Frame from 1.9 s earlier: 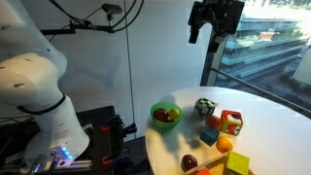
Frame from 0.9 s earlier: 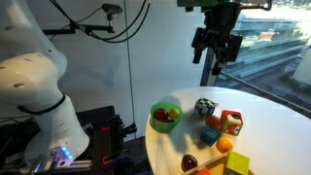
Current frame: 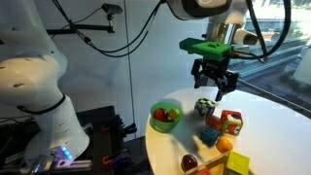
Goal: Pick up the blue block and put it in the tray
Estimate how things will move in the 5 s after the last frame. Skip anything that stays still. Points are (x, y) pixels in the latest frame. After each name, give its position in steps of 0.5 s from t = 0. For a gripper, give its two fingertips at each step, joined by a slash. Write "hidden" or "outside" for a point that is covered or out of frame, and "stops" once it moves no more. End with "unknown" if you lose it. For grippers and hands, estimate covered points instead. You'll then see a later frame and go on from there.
gripper: (216, 101)/(197, 89) (218, 116)/(197, 104) (218, 118)/(197, 106) (217, 119)/(197, 107) (218, 129)/(199, 117) (216, 133)/(198, 121) (220, 133)/(202, 122) (221, 136)/(203, 124) (220, 139)/(202, 127) (216, 140)/(202, 130) (219, 138)/(209, 130)

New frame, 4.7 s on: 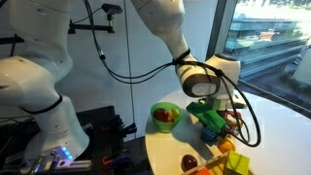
blue block: (209, 135) (214, 132) (219, 132) (226, 136) (232, 137) (236, 151) (237, 164) (229, 173) hidden hidden hidden
gripper: (215, 140)/(205, 131) (221, 137)/(211, 129) (226, 137)/(214, 128) (233, 142)/(221, 131) (240, 143)/(226, 131) (252, 157)/(233, 142) outside/(228, 159) outside/(219, 173) outside/(213, 165) outside/(212, 152) (244, 158)/(216, 137)

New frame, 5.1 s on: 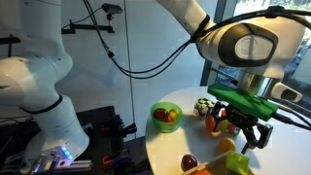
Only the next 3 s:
gripper: (243, 153)/(216, 133) (231, 136)/(209, 120) (218, 124)/(200, 111) (209, 119)/(193, 106) (207, 116)/(191, 104) (203, 105)/(188, 93) (205, 98)/(188, 88)

